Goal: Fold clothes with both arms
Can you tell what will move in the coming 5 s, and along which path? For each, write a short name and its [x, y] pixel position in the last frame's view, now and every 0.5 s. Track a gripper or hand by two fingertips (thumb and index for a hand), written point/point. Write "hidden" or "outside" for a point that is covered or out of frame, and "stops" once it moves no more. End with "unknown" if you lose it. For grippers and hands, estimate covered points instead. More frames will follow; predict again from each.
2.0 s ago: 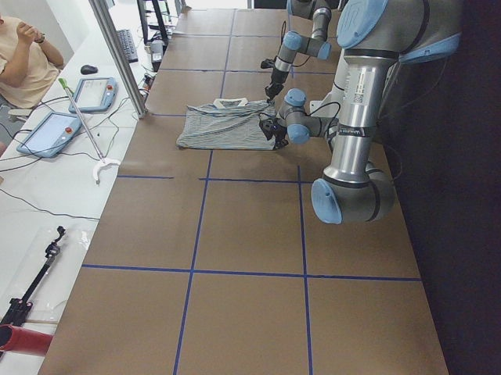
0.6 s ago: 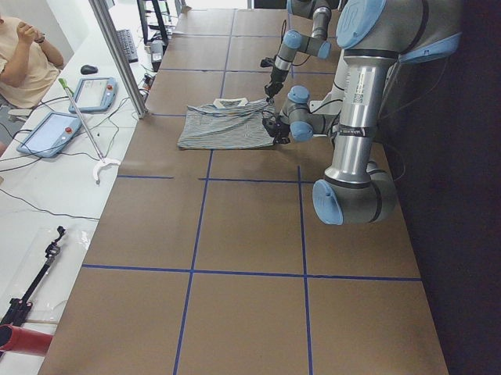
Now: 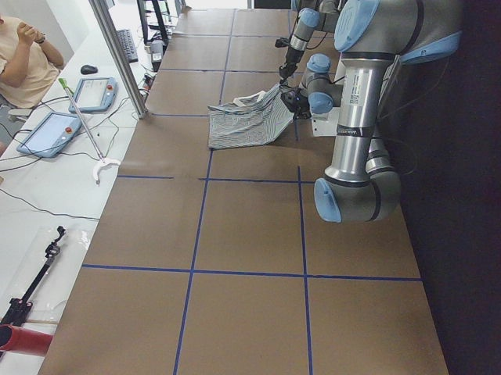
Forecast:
striped shirt: [250, 121] [247, 120] [240, 122] [234, 124] stops
robot's left gripper: [294, 120]/[294, 120] [271, 117]/[271, 117] [240, 128]/[240, 128] [206, 143]/[206, 141] [198, 137]/[197, 130] [222, 127]/[222, 127] [233, 131]/[233, 131] [220, 135]/[220, 135] [187, 140]/[187, 139] [168, 148]/[168, 148] [147, 176]/[147, 176]
robot's right gripper: [281, 87]/[282, 86] [258, 83]/[259, 83] [228, 97]/[228, 97] [201, 105]/[206, 104] [186, 96]/[200, 94] [187, 88]/[200, 85] [188, 87]/[201, 84] [189, 87]/[202, 84] [192, 85]/[205, 83] [192, 70]/[202, 66] [203, 48]/[207, 41]

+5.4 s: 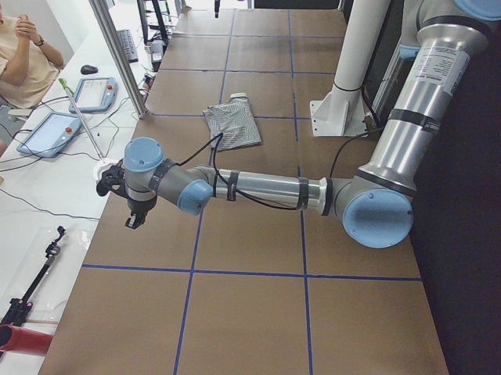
human hand on the left: [25, 20]/[33, 23] [26, 23]/[34, 27] [27, 27]/[36, 30] [27, 26]/[36, 30] [27, 24]/[36, 28] [29, 24]/[37, 27] [31, 25]/[40, 27] [31, 26]/[39, 29] [31, 27]/[39, 30] [30, 29]/[38, 33] [28, 31]/[36, 36]
human hand on the right: [26, 18]/[20, 16] [28, 15]/[21, 12] [30, 12]/[21, 9] [30, 15]/[20, 13] [29, 20]/[18, 20] [30, 23]/[19, 23] [31, 23]/[24, 25] [31, 23]/[24, 26] [31, 24]/[24, 26] [30, 26]/[23, 28] [30, 29]/[21, 33]
robot's left gripper: [141, 217]/[141, 217] [157, 243]/[161, 231] [205, 246]/[212, 218] [223, 257]/[230, 229] [226, 260]/[231, 232] [221, 252]/[227, 225] [224, 253]/[230, 225] [227, 255]/[231, 227] [226, 254]/[231, 227] [227, 255]/[231, 227] [228, 259]/[232, 231]
robot's right gripper: [216, 24]/[217, 18] outside outside [240, 1]/outside [241, 2]/outside [240, 2]/outside [241, 3]/outside [241, 5]/outside stops

